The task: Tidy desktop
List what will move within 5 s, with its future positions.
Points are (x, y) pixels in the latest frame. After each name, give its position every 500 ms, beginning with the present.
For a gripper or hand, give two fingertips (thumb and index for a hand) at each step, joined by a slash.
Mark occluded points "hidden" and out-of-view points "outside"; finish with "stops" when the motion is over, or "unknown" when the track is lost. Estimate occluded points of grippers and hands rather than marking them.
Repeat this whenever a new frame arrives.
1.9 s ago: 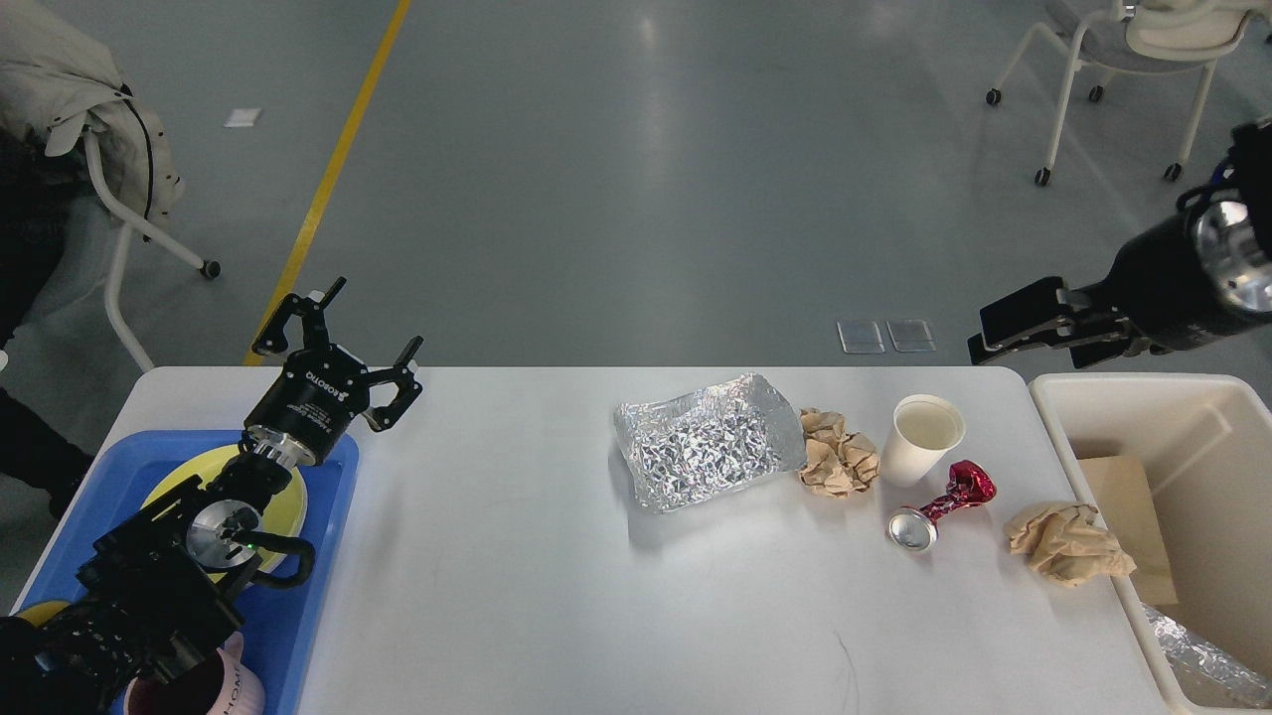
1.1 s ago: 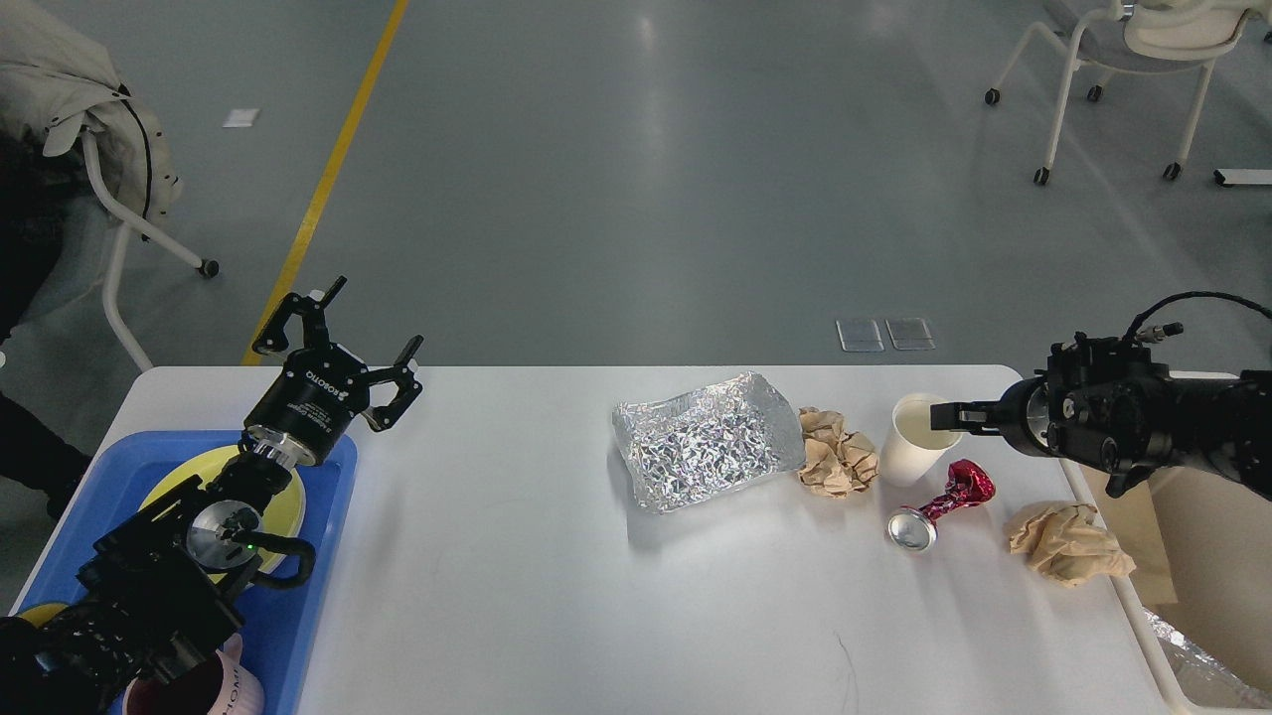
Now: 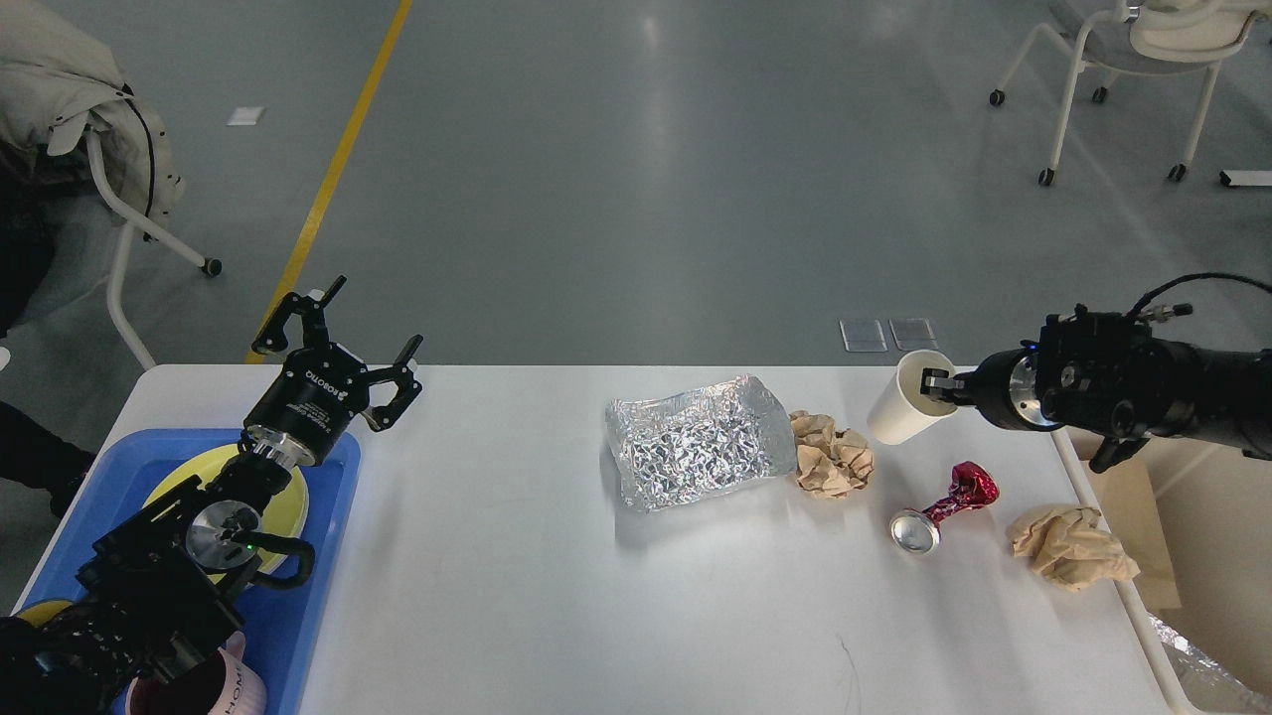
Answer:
white paper cup: (910, 397) (1048, 221) (1189, 348) (1177, 493) hidden hidden hidden hidden hidden hidden hidden
robot's right gripper: (960, 356)/(960, 356) (1075, 193)/(1075, 193) outside (1171, 493)/(1267, 493) (1151, 462)/(1245, 464) (950, 367)/(1046, 365) (929, 378)/(1025, 379) (770, 391)/(843, 394) (749, 413)/(818, 426) (722, 408)/(787, 431) (726, 447)/(785, 469)

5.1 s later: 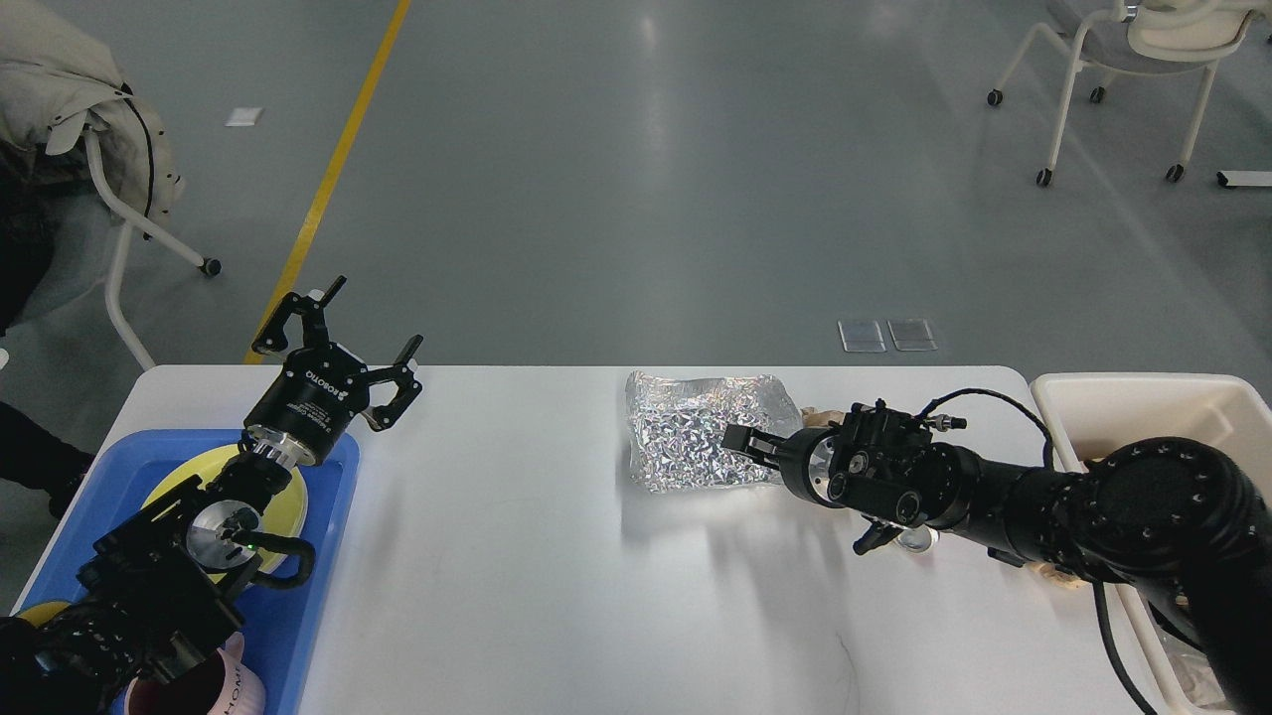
aluminium foil tray: (712, 431) (702, 435) (703, 433) (705, 433) (701, 433) (732, 366) (902, 273) (1126, 308) (1226, 461) (1181, 579) (1184, 590)
robot's right gripper: (731, 443)/(790, 465) (727, 397)/(786, 433) (712, 455)/(753, 518) (723, 450)/(737, 506) (720, 478)/(720, 478) (730, 437)/(730, 437) (981, 225)/(981, 225) (1267, 318)/(1267, 318) outside (1236, 510)/outside (1007, 379)/(1098, 396)

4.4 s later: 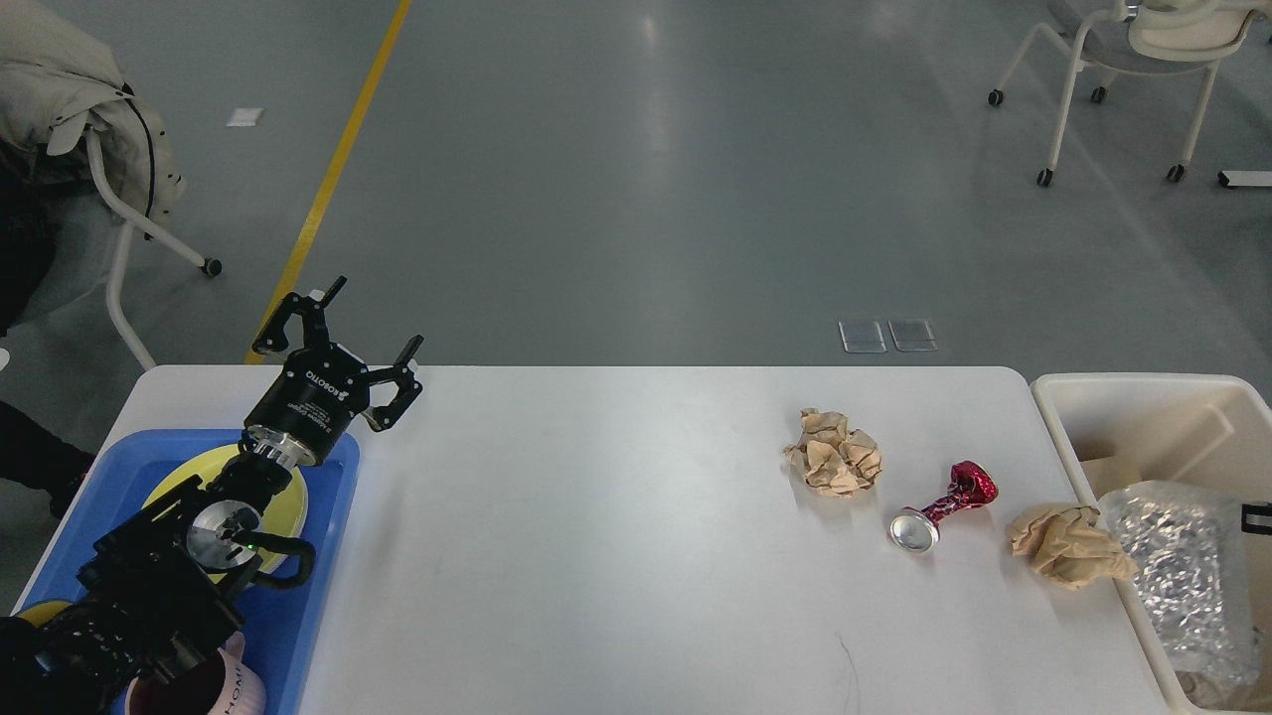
aluminium foil tray: (1181, 578) (1183, 588) (1186, 598) stops
crumpled brown paper: (835, 453) (835, 453) (835, 453) (835, 453) (835, 453) (825, 453) (816, 454) (899, 335) (997, 192) (1081, 306) (1170, 464)
robot's right gripper: (1252, 517)/outside (1026, 402)/(1113, 423) (952, 270)/(1050, 270) (872, 382)/(946, 389) (827, 426)/(896, 440) (797, 444)/(861, 467) (821, 476)/(831, 480) (900, 419)/(900, 419) (1053, 200)/(1053, 200) outside (1239, 497)/(1252, 496)

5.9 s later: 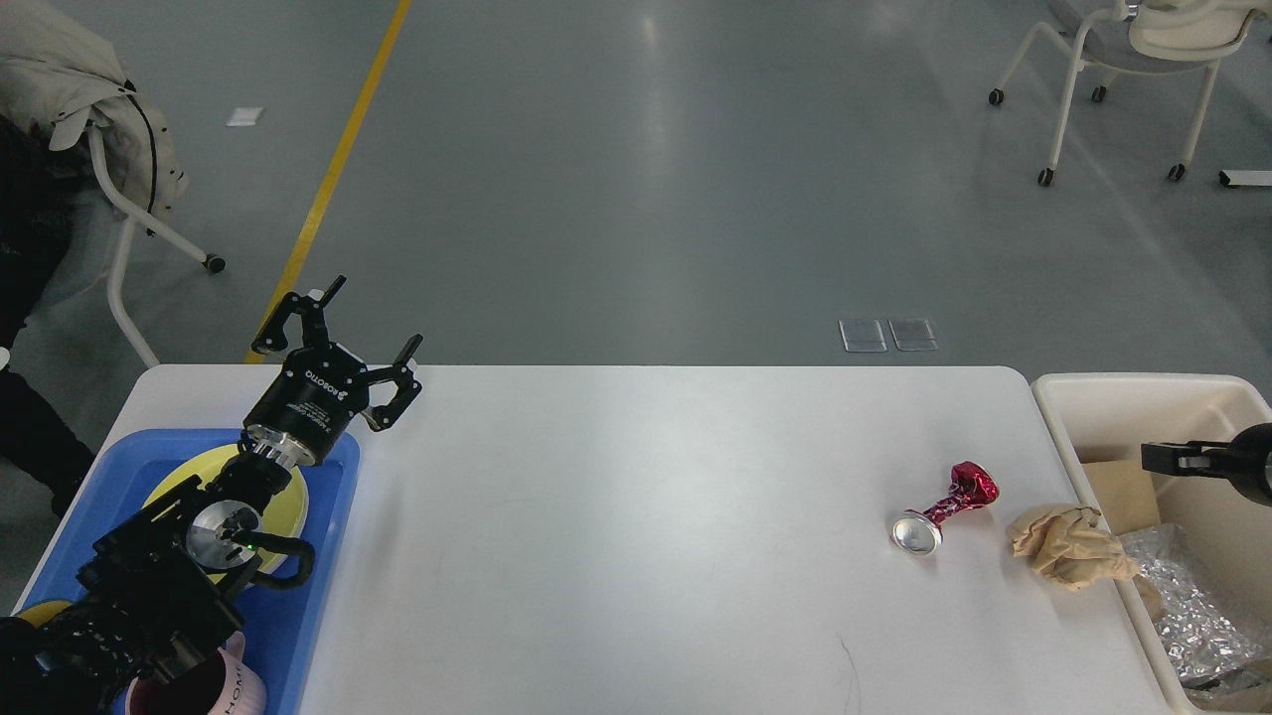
crumpled brown paper: (1069, 544) (1069, 544) (1069, 544) (1069, 544) (1069, 544) (1069, 544) (1064, 535) (1077, 482) (1102, 320) (1214, 319) (1238, 422)
robot's right gripper: (1145, 436)/(1237, 441) (933, 392)/(1020, 400) (983, 366)/(1080, 358) (1064, 471)/(1160, 464) (1055, 502)/(1143, 500) (1038, 525)/(1123, 522) (1066, 544)/(1082, 544) (1085, 476)/(1085, 476) (1108, 304)/(1108, 304) (1228, 317)/(1228, 317) (1250, 527)/(1250, 527)

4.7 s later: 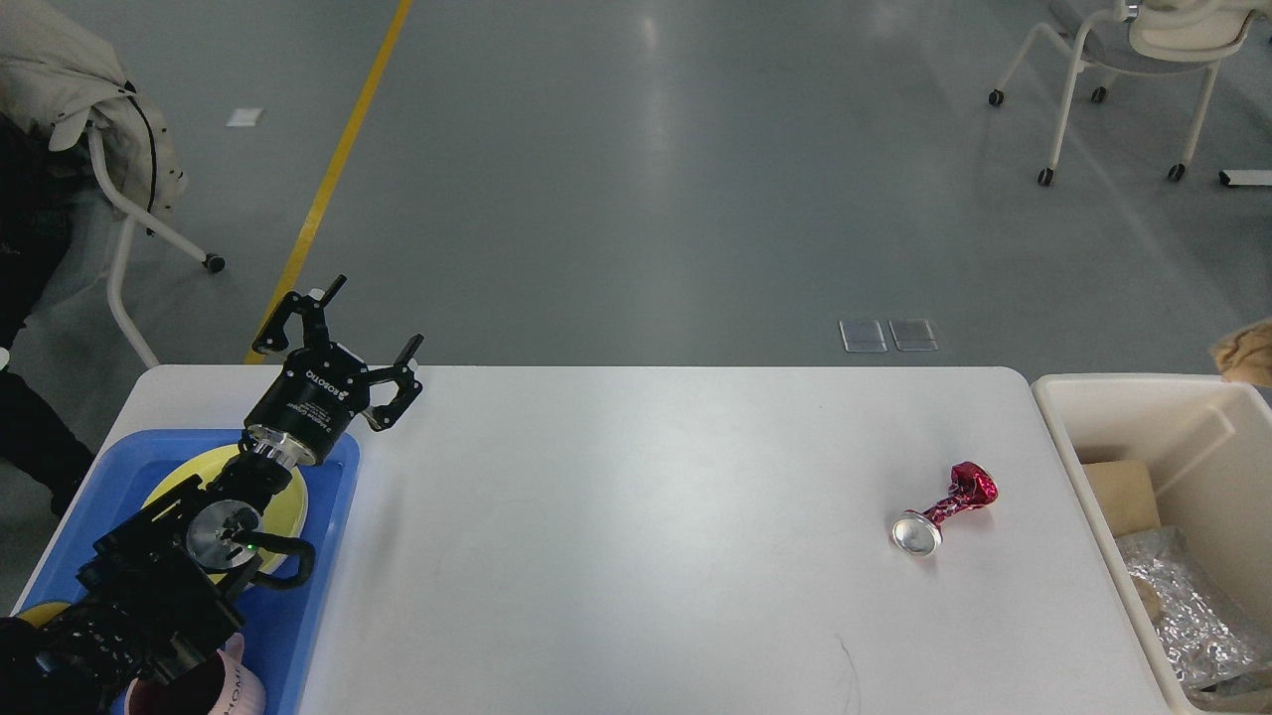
crumpled brown paper: (1260, 357) (1225, 460) (1190, 562) (1171, 623) stops
crushed red can: (944, 506) (944, 506) (944, 506) (944, 506) (944, 506) (944, 506) (944, 506) (944, 506) (943, 505) (1004, 414) (1134, 294)
robot's right gripper: outside (1167, 536)/(1262, 535) (1156, 529)/(1250, 529) (1075, 331)/(1169, 342) (939, 276)/(1038, 287) (890, 486)/(972, 509) (906, 467)/(976, 505) (922, 489)/(968, 515) (932, 507)/(932, 507) (1008, 424)/(1008, 424) (1114, 255)/(1114, 255)

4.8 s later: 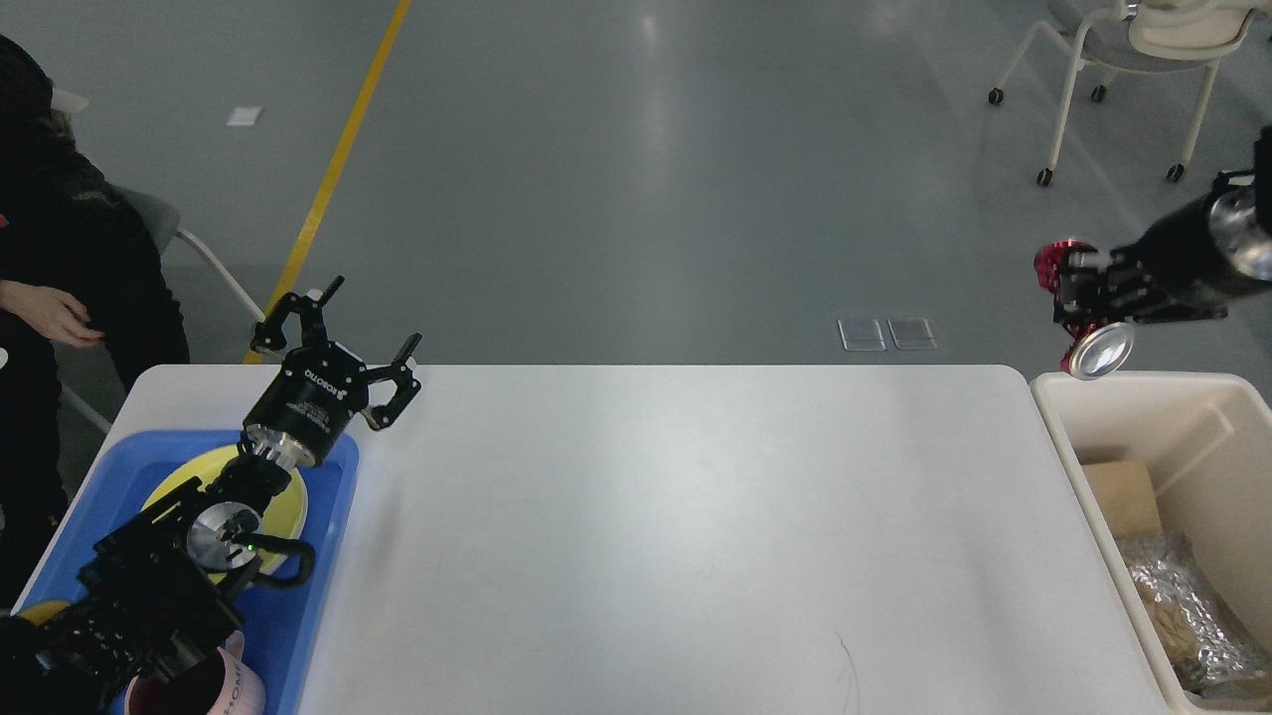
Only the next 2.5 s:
crushed red can: (1081, 308) (1199, 276) (1221, 506) hidden hidden hidden
hand on the left: (88, 316)/(101, 334) (145, 294)/(159, 312) (182, 256)/(195, 270) (231, 236)/(245, 252) (270, 222)/(286, 241) (269, 205)/(285, 228)
hand on the right: outside outside (40, 189)/(50, 209) (138, 227)/(155, 245) (240, 231)/(253, 243) (242, 211)/(256, 225)
robot's right gripper: (1074, 300)/(1074, 300) (1234, 308)/(1234, 308) (1222, 524)/outside (1184, 520)/outside (1153, 179)/(1147, 258) (960, 167)/(888, 225)

